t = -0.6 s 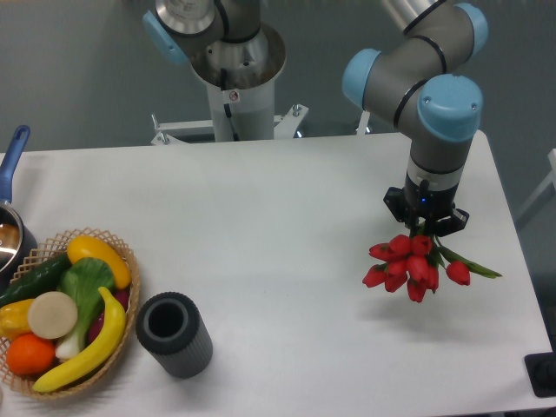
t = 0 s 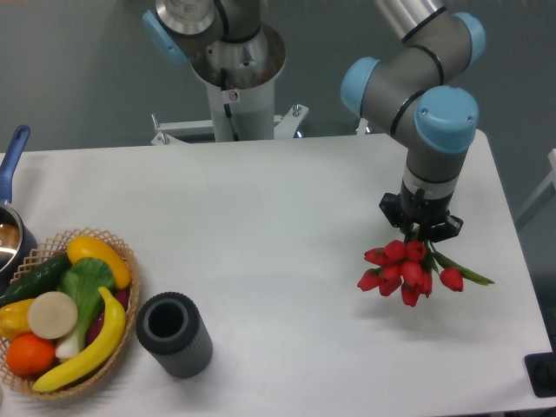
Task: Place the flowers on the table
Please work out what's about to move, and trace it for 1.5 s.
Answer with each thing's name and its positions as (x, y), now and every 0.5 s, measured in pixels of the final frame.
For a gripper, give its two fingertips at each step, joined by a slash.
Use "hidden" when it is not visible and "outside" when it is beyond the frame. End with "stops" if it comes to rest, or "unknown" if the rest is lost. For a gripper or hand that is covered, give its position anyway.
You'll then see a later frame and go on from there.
red tulip bouquet: (411, 268) (391, 287) (373, 308) (367, 317)
gripper: (414, 241)/(414, 241) (393, 263)/(393, 263) (380, 281)/(370, 276) (416, 282)/(368, 265)

